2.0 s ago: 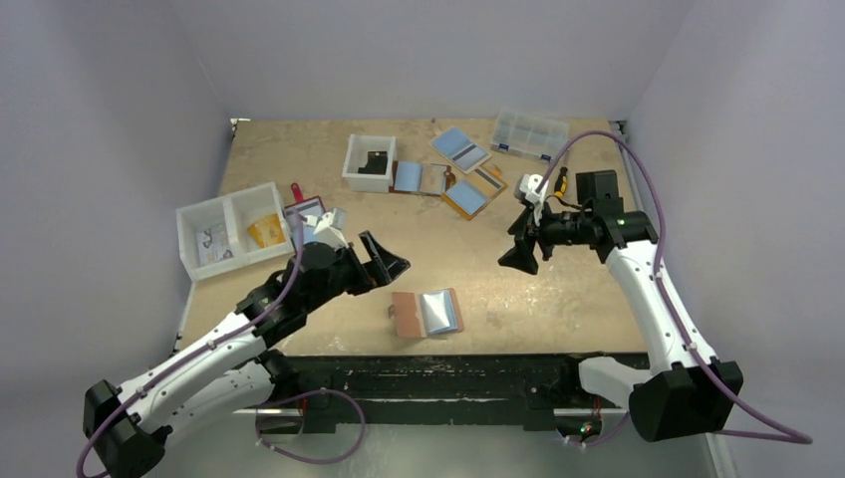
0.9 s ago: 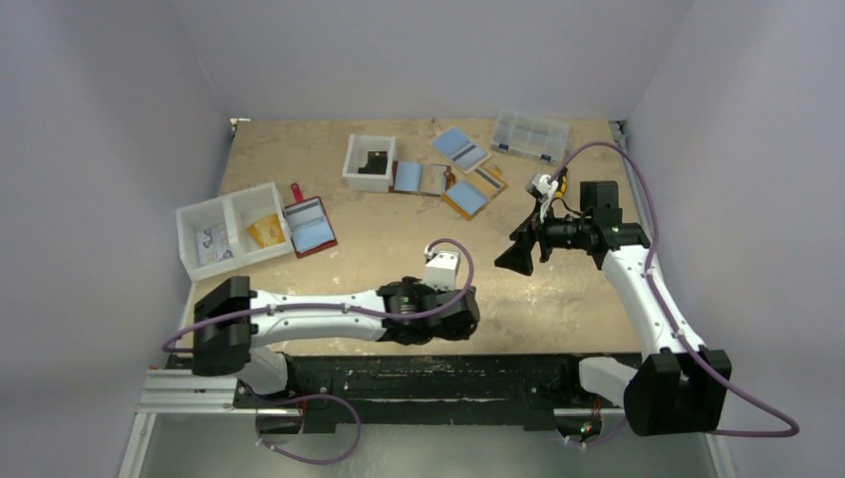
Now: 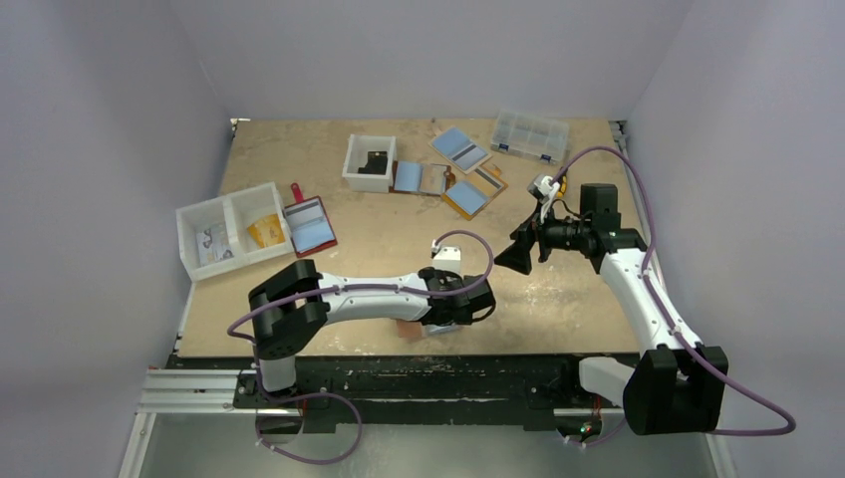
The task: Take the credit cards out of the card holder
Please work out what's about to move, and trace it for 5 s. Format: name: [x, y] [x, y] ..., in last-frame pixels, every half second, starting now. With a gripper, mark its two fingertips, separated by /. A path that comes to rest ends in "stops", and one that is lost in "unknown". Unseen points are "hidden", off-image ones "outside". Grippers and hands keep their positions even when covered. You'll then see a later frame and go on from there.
brown card holder with blue sleeves: [426, 313] [426, 313] [426, 313] [425, 314] [420, 315] [416, 316] [408, 320] stops
robot's left gripper: [421, 310]/[457, 312] [420, 313]/[451, 315] [422, 315]/[454, 316] [421, 316]/[443, 315] [415, 318]/[429, 315] [411, 318]/[417, 316] [400, 322]/[408, 319] [388, 329]/[405, 323] [366, 332]/[391, 322] [388, 307]/[413, 300] [399, 313]/[428, 305]
robot's right gripper: [495, 259]/[510, 236] [495, 258]/[511, 235] [495, 258]/[511, 235] [495, 258]/[510, 235] [489, 267]/[500, 245] [460, 304]/[458, 271] [446, 310]/[433, 279] [428, 309]/[426, 302] [429, 309]/[427, 304] [442, 318]/[438, 310] [462, 296]/[458, 284]

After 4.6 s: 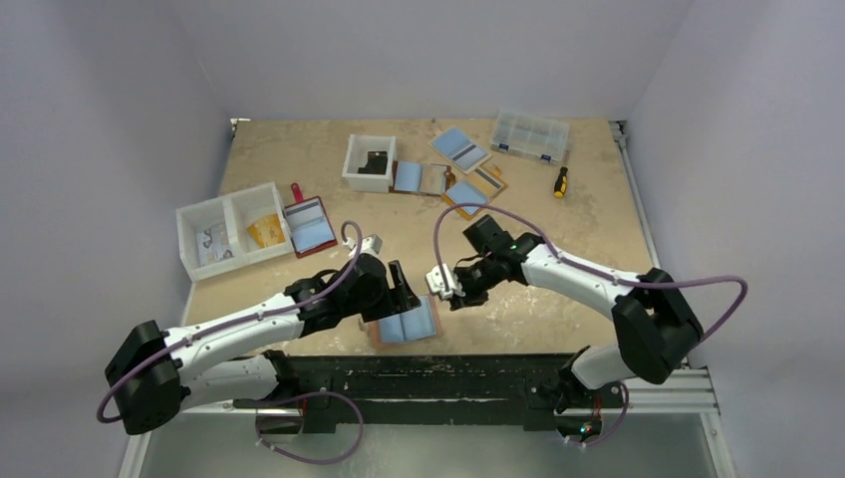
robot's left gripper: [394, 309]/[418, 301] [403, 317]/[433, 311] [407, 322]/[421, 319] [402, 321]/[412, 319] [411, 306]/[418, 305] [404, 302]/[410, 301] [404, 307]/[410, 305] [404, 308]/[412, 305] [393, 312]/[405, 308] [375, 317]/[389, 311] [370, 319]/[382, 315]
robot's right gripper: [450, 310]/[446, 300] [462, 296]/[459, 284] [465, 297]/[462, 285] [462, 303]/[457, 289] [447, 310]/[443, 296] [431, 304]/[431, 302] [411, 307]/[411, 307] stops

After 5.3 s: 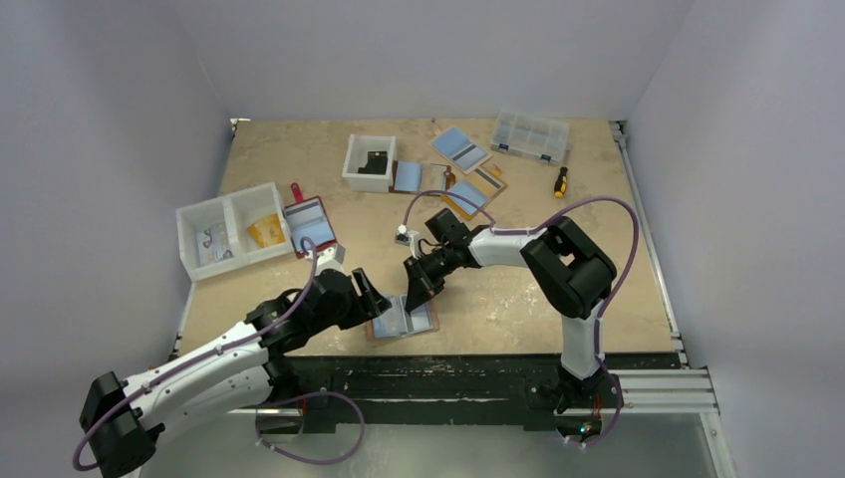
robot's left gripper: [370, 311]/[389, 303] [375, 313]/[393, 306] [372, 323]/[391, 315] [383, 324]/[390, 321] [386, 327]/[390, 324] [382, 323]/[385, 322] [389, 322]/[391, 322] [387, 319]/[389, 318] [382, 325]/[390, 321] [384, 321]/[391, 317] [393, 314]/[394, 313]

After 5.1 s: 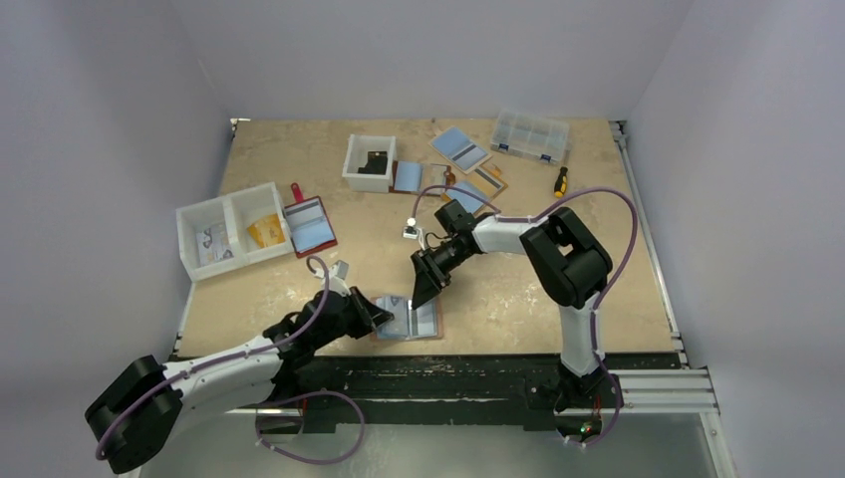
brown card holder with blue sleeves: [407, 317] [408, 312] [410, 308] [412, 304] [414, 300] [416, 299] [416, 300] [416, 300] [418, 302] [424, 306] [427, 308]
silver credit card: [392, 316] [397, 310] [401, 306] [404, 302] [406, 298] [408, 296] [407, 298] [407, 300] [408, 303] [412, 308] [415, 310]
robot's left gripper: [391, 315]/[392, 314] [395, 309]/[396, 309] [400, 306]/[401, 306] [403, 302]/[403, 301] [406, 298]/[407, 298] [405, 297]/[407, 297] [406, 296]/[407, 296] [408, 294]/[408, 293] [393, 296]/[402, 291] [391, 310]/[399, 305] [401, 314]/[408, 310]
robot's right gripper: [412, 306]/[416, 302] [418, 304]/[420, 300] [419, 299]/[420, 296] [419, 293]/[419, 291] [418, 290]/[419, 289] [419, 286]/[420, 286] [418, 287]/[419, 287] [418, 286]/[418, 286] [417, 297]/[417, 297] [421, 300]/[422, 300] [422, 302]/[422, 301]

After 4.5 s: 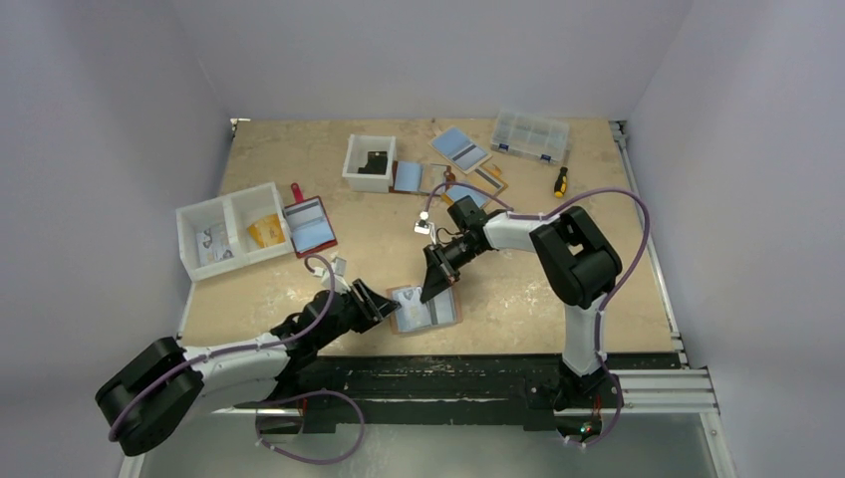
silver credit card: [412, 308] [415, 310] [422, 309] [432, 306] [441, 304] [454, 262] [494, 185] [492, 203] [476, 211] [452, 218] [307, 196]
robot's left gripper: [390, 308]/[399, 303] [400, 314]/[407, 311] [406, 311]/[406, 311] [402, 311]/[403, 311] [390, 308]/[401, 304] [376, 273]/[405, 267] [366, 245]/[400, 240] [415, 220]/[445, 224] [453, 220]/[468, 223] [470, 226]/[470, 227] [323, 209]/[324, 208]
robot's right gripper: [421, 300]/[421, 300] [422, 302]/[422, 301] [423, 301]/[423, 300] [430, 299]/[430, 299] [446, 295]/[446, 295] [459, 261]/[459, 260] [503, 179]/[504, 179] [502, 199]/[502, 198] [489, 202]/[489, 202] [477, 210]/[477, 208] [484, 236]/[488, 229]

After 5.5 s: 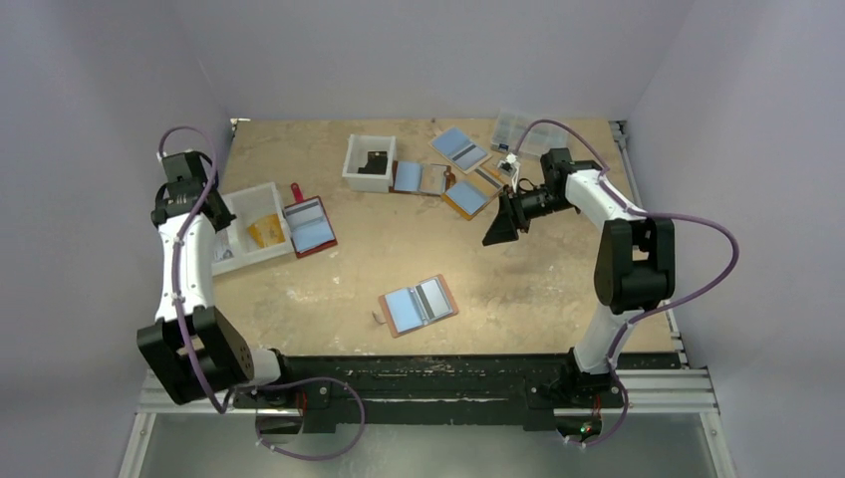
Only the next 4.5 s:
robot's left gripper: [219, 225]/[221, 224] [217, 237]/[219, 236] [203, 246]/[217, 238] [188, 233]/[215, 209] [274, 209]/[300, 190] [317, 261]/[344, 247] [389, 296]/[411, 292] [412, 290]/[429, 284] [414, 300]/[427, 292] [416, 301]/[429, 293]
robot's right gripper: [483, 242]/[487, 235] [483, 244]/[487, 237] [484, 247]/[487, 240] [484, 250]/[486, 243] [483, 266]/[481, 246] [481, 286]/[475, 259] [479, 297]/[474, 274] [459, 284]/[459, 283] [443, 283]/[443, 283] [440, 291]/[441, 291]

